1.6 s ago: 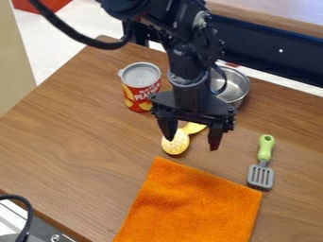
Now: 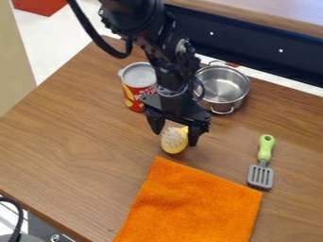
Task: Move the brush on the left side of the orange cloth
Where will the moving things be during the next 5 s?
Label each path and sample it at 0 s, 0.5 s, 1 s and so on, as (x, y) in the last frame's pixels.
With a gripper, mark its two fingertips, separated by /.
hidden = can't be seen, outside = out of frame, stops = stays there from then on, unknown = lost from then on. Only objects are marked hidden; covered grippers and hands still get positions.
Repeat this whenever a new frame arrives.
yellow scrub brush: (186, 131) (186, 130) (182, 130) (173, 130) (163, 131) (146, 130) (129, 130) (118, 133) (113, 139) (107, 146) (104, 150)
black robot gripper: (157, 134)/(192, 146) (158, 137)/(192, 150) (157, 141)/(190, 153) (151, 145)/(185, 153) (146, 150)/(181, 153) (141, 153)/(165, 146) (135, 156)/(150, 138) (129, 160)/(140, 138) (122, 165)/(133, 141) (115, 170)/(127, 145) (112, 168)/(126, 141)

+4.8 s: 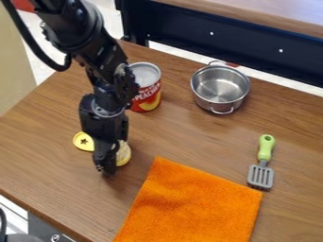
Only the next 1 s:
black robot gripper: (111, 173)/(123, 147) (115, 160)/(130, 131) (120, 147)/(138, 115)

